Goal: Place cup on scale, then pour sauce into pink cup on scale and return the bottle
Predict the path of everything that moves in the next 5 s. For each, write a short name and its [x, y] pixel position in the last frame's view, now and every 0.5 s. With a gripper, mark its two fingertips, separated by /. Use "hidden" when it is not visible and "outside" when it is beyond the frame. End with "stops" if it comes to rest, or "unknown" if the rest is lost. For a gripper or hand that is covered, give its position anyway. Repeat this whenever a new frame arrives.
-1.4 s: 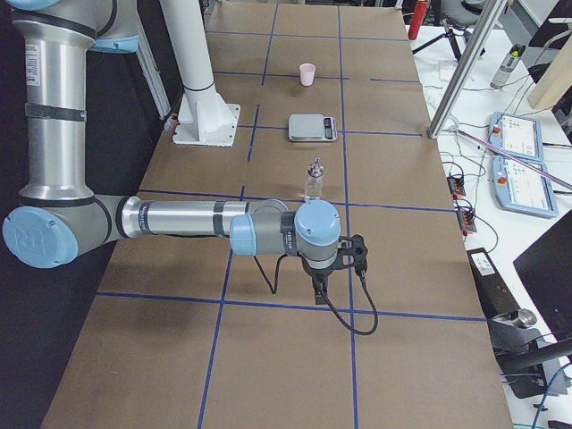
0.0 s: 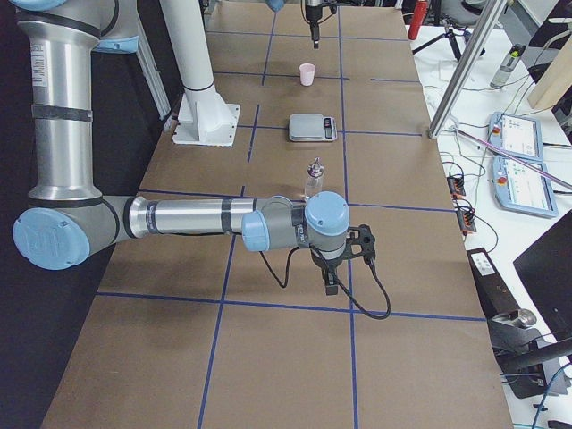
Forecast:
pink cup: [307, 74] [307, 74] [307, 74] [307, 74] [306, 72] [305, 70] [304, 69] [308, 85] [313, 109] [312, 115] [311, 116]
robot's left gripper: [314, 42]/[316, 49] [309, 57]/[313, 65] [306, 58]/[309, 67] [301, 63]/[304, 71] [300, 68]/[302, 75] [301, 71]/[301, 71] [301, 65]/[301, 65] [307, 81]/[307, 82] [308, 105]/[309, 105] [307, 112]/[308, 112] [307, 111]/[307, 112]

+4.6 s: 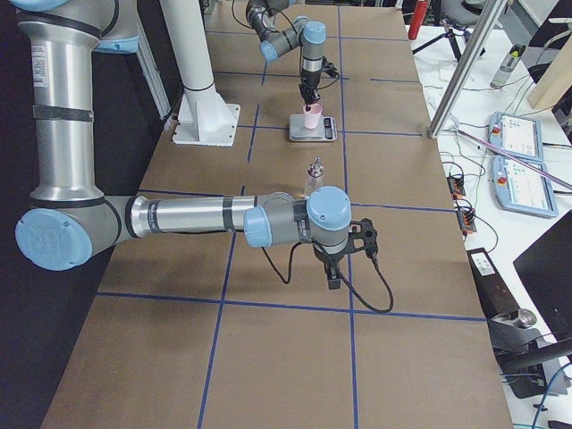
robot's left gripper: [307, 112]/[308, 112] [306, 111]/[307, 112] [303, 107]/[308, 112] [299, 88]/[307, 98] [300, 69]/[306, 78] [304, 48]/[308, 56] [316, 25]/[317, 35] [325, 4]/[320, 15] outside/[323, 0] outside outside
robot's right gripper: [327, 250]/[333, 281] [328, 250]/[333, 281] [328, 250]/[333, 281] [330, 241]/[335, 272] [311, 182]/[312, 210] [292, 145]/[288, 169] [286, 149]/[281, 170] [286, 152]/[285, 172] [294, 162]/[295, 182] [295, 164]/[297, 183] [300, 167]/[302, 184]

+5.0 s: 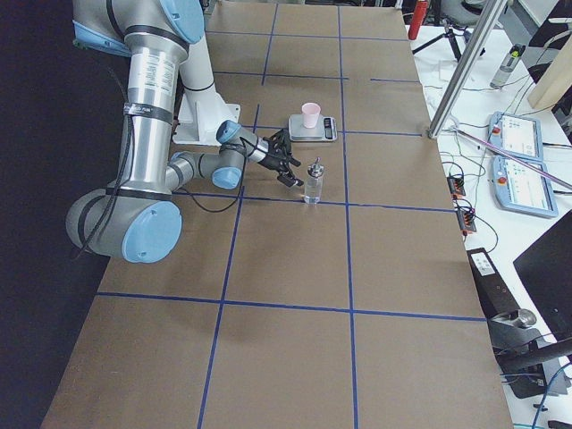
clear glass sauce bottle: [314, 183] [314, 183] [314, 183] [314, 183] [314, 184] [317, 177] [327, 150] [331, 131] [328, 124] stops
robot's right gripper: [300, 166]/[302, 184] [300, 172]/[304, 188] [308, 172]/[312, 188] [312, 173]/[316, 189] [314, 175]/[318, 190] [320, 173]/[323, 185] [329, 148]/[332, 159] [333, 123]/[337, 130] [327, 119]/[333, 119] [328, 126]/[335, 118] [329, 124]/[336, 112]

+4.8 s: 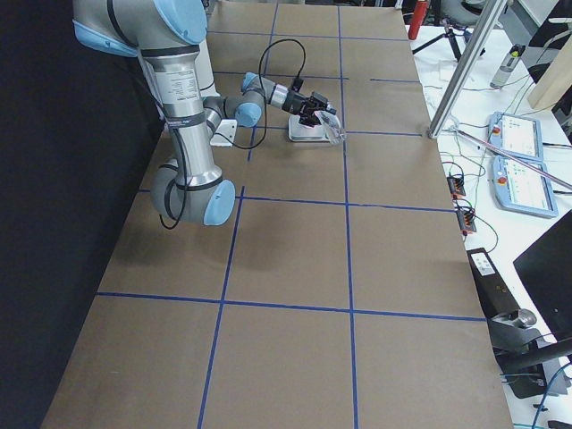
clear glass sauce bottle: [329, 122] [327, 121] [326, 120] [326, 117] [326, 114] [327, 112] [328, 110] [328, 112] stops
robot's right gripper: [329, 125]/[336, 114] [327, 123]/[333, 110] [326, 124]/[331, 111] [326, 122]/[330, 108] [327, 120]/[331, 105] [329, 118]/[332, 103] [330, 117]/[332, 101] [330, 117]/[332, 102] [329, 118]/[332, 103] [328, 120]/[332, 107] [326, 120]/[330, 111]

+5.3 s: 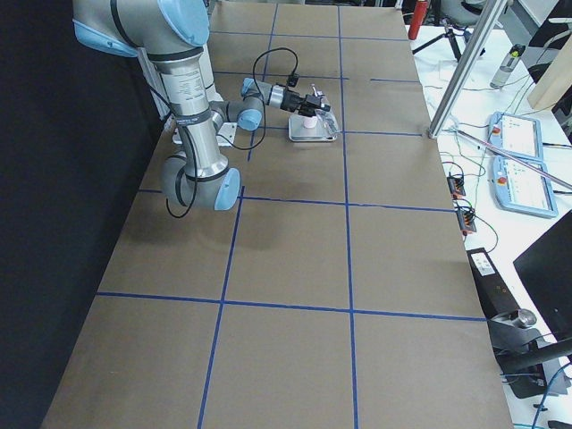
clear glass sauce bottle: [326, 117] [326, 116] [325, 115] [327, 127] [330, 151] [327, 166] [324, 179] [322, 181] [321, 183] stops
robot's right gripper: [326, 116]/[330, 110] [326, 107]/[330, 108] [328, 107]/[331, 114] [331, 121]/[332, 132] [336, 146]/[334, 158] [334, 161]/[331, 174] [330, 175]/[326, 187] [327, 177]/[324, 189] stops

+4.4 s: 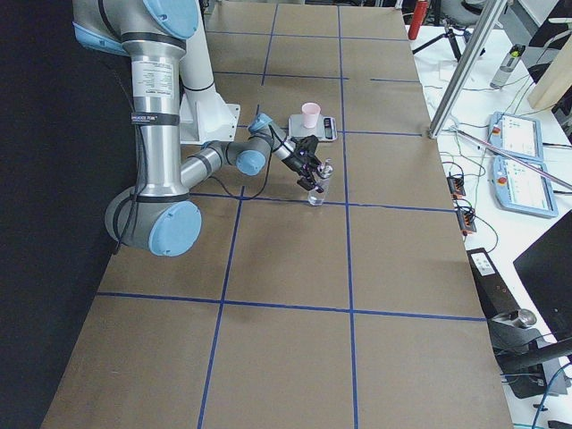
robot's right gripper: [326, 180]/[323, 192] [325, 180]/[322, 193] [325, 182]/[321, 194] [324, 178]/[320, 195] [317, 180]/[312, 197] [299, 175]/[293, 191] [286, 158]/[279, 174] [286, 140]/[279, 157] [311, 154]/[309, 175] [328, 211]/[336, 239] [321, 246]/[329, 277]

